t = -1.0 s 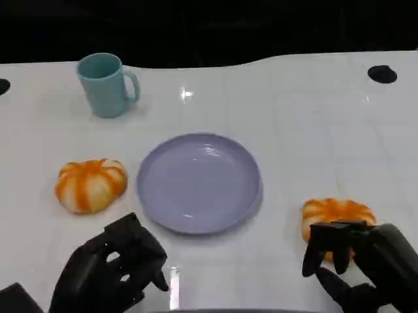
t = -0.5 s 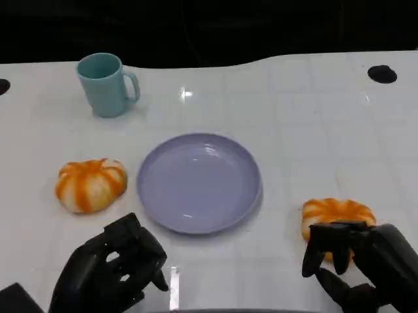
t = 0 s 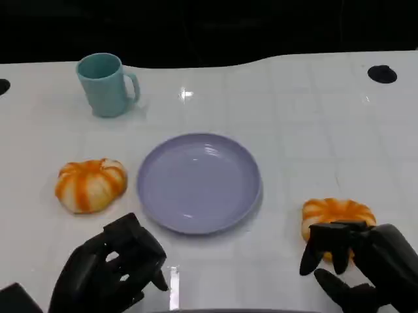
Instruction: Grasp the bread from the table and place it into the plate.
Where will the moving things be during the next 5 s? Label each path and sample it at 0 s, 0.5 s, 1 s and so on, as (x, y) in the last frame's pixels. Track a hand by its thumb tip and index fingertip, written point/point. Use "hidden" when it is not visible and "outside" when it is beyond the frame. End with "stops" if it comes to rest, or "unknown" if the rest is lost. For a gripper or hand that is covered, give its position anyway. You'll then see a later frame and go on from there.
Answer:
orange striped bread: (338, 230) (338, 230) (338, 230) (338, 230) (338, 230) (332, 220) (336, 212) (321, 189) (278, 174) (229, 168) (207, 169)
left robot hand: (167, 290)/(159, 265) (165, 287)/(157, 263) (166, 286)/(158, 263) (167, 285)/(159, 261) (168, 286)/(161, 262) (168, 286)/(161, 262) (168, 286)/(161, 262) (168, 286)/(161, 262) (170, 287)/(162, 263) (173, 289)/(165, 265) (176, 288)/(169, 265)
right robot hand: (315, 271)/(302, 274) (320, 261)/(293, 234) (340, 262)/(304, 187) (346, 275)/(310, 195) (345, 272)/(312, 205) (332, 253)/(309, 198) (336, 240)/(316, 203) (324, 218)/(303, 180) (281, 202)/(260, 165) (233, 195)/(210, 159) (213, 193)/(184, 153)

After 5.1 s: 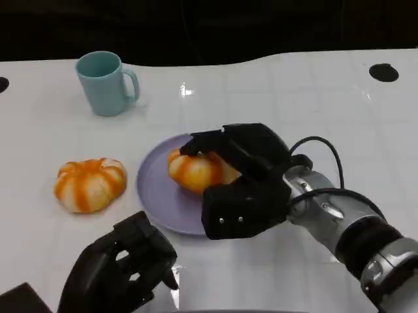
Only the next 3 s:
orange striped bread: (204, 169) (191, 196) stops
right robot hand: (211, 192)/(180, 152) (211, 188)/(178, 143) (232, 207)/(200, 161) (254, 224)/(226, 189) (281, 240)/(266, 240) (303, 259)/(292, 263) (309, 265)/(298, 267)

